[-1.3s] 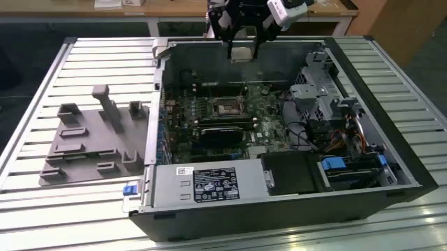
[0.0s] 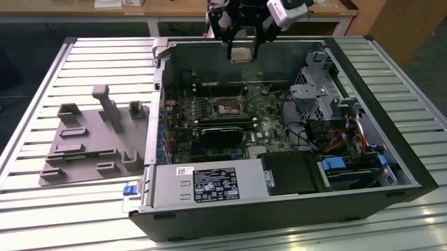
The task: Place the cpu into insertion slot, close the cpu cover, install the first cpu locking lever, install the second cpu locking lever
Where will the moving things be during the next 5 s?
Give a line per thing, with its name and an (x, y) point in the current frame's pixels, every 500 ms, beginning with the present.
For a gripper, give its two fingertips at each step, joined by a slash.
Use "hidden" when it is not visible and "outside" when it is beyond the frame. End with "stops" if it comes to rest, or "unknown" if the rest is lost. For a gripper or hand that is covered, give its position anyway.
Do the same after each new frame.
silver square CPU: (242, 54) (240, 57) (239, 60) (237, 63) (236, 65) (235, 67) (235, 69) (235, 71) (235, 73) (235, 75) (235, 77)
gripper: (251, 64)/(230, 64) (249, 66)/(229, 66) (247, 69)/(227, 69) (246, 71)/(226, 72) (245, 74)/(226, 74) (245, 76)/(225, 76) (244, 77)/(225, 77) (245, 79)/(225, 77) (245, 82)/(226, 79) (245, 84)/(227, 80) (245, 87)/(227, 81)

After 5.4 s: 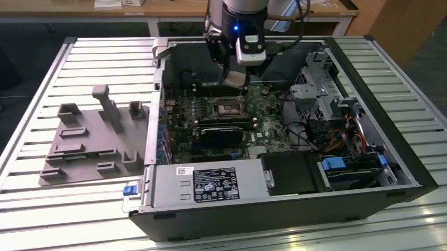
silver square CPU: (235, 79) (235, 81) (234, 83) (233, 84) (232, 86) (231, 87) (231, 88) (231, 90) (231, 91) stops
gripper: (245, 89)/(228, 83) (245, 91)/(228, 84) (244, 93)/(228, 85) (242, 94)/(227, 86) (241, 96)/(226, 87) (240, 97)/(227, 88) (240, 99)/(227, 89) (239, 101)/(228, 90) (239, 103)/(229, 91) (239, 104)/(230, 93) (238, 106)/(230, 94)

